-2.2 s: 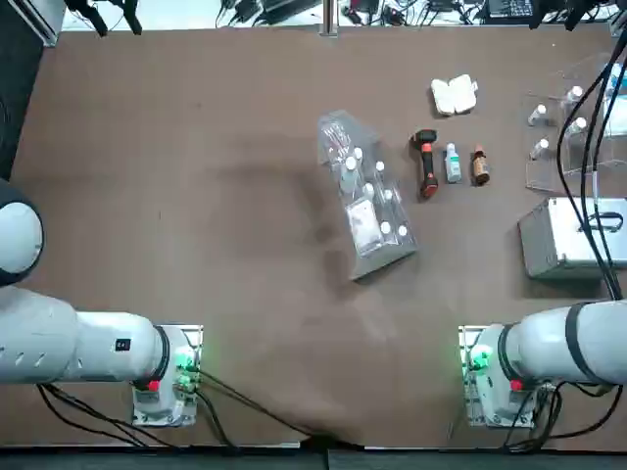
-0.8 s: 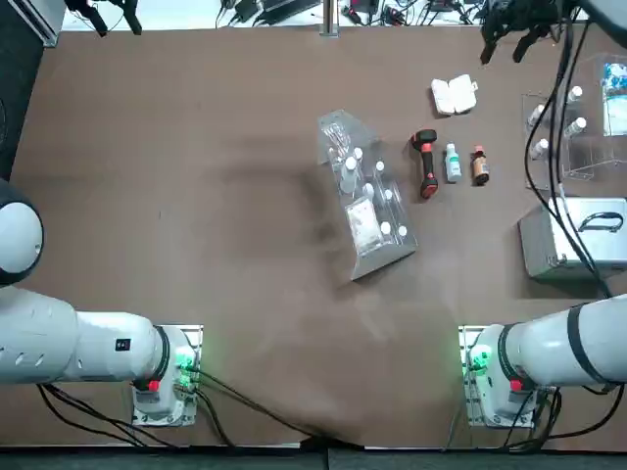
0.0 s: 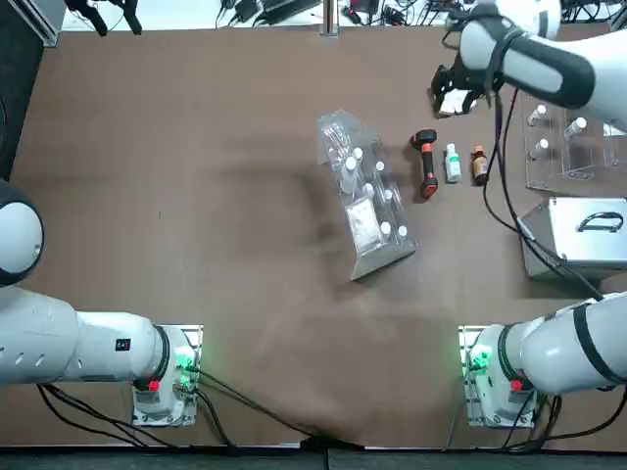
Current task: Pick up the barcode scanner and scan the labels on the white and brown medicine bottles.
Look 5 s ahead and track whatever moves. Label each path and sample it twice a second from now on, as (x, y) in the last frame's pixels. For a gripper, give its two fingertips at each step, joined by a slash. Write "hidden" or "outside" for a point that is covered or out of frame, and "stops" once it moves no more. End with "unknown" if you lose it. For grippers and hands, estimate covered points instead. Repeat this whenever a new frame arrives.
black and red barcode scanner: (426, 163) (426, 163) (426, 163) (426, 163) (426, 163) (426, 163) (426, 163) (426, 163) (429, 155) (436, 146) (460, 145)
right gripper: (436, 111)/(464, 113) (427, 131)/(455, 132) (422, 145)/(448, 146) (420, 152)/(444, 154) (418, 157)/(442, 159) (417, 161)/(441, 162) (418, 164)/(440, 165) (420, 166)/(437, 166) (423, 159)/(439, 159) (429, 150)/(446, 151) (452, 150)/(469, 151)

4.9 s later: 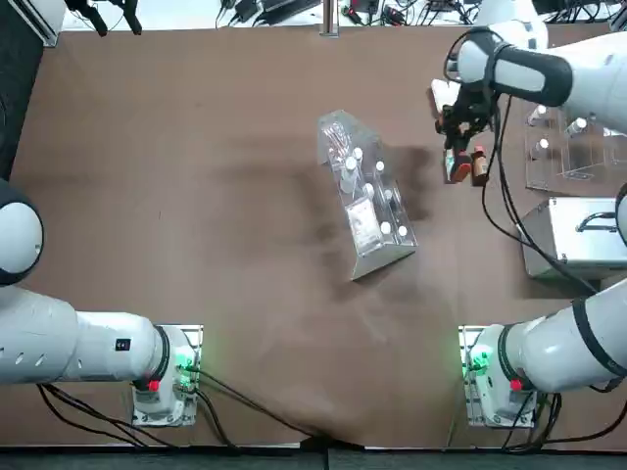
black and red barcode scanner: (457, 144) (477, 151) (476, 163) (486, 164) (498, 162) (509, 160) (515, 163) (508, 168) (481, 151) (446, 144) (430, 156)
right gripper: (449, 149)/(465, 150) (467, 157)/(485, 157) (467, 170)/(485, 170) (477, 170)/(494, 171) (489, 168)/(506, 169) (501, 165)/(517, 166) (506, 169)/(522, 170) (502, 175)/(517, 176) (473, 154)/(489, 156) (439, 147)/(456, 149) (423, 161)/(439, 162)

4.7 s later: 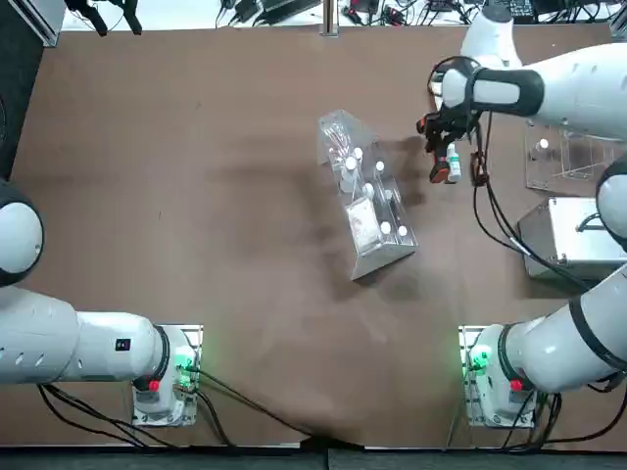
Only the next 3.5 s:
black and red barcode scanner: (436, 146) (427, 161) (425, 168) stops
right gripper: (429, 152)/(446, 153) (420, 166)/(436, 167) (419, 173)/(435, 173) (416, 166)/(436, 167) (426, 108)/(451, 110) (462, 69)/(492, 70) (510, 45)/(544, 45) (542, 29)/(579, 28)

